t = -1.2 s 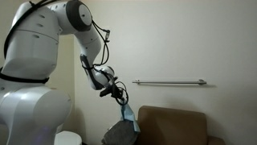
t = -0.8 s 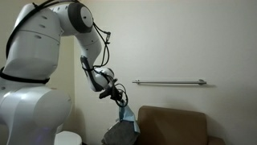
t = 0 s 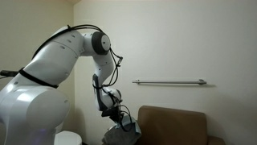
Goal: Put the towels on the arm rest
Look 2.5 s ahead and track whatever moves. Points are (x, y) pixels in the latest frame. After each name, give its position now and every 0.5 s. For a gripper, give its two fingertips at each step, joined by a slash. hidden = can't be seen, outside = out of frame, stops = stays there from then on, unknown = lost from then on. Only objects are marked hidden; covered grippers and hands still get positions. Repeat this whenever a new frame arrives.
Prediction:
gripper: (121, 124)/(120, 125) (122, 122)/(116, 122) (120, 113)/(111, 115) (118, 103)/(110, 106) (124, 109)/(115, 110) (141, 112)/(130, 112)

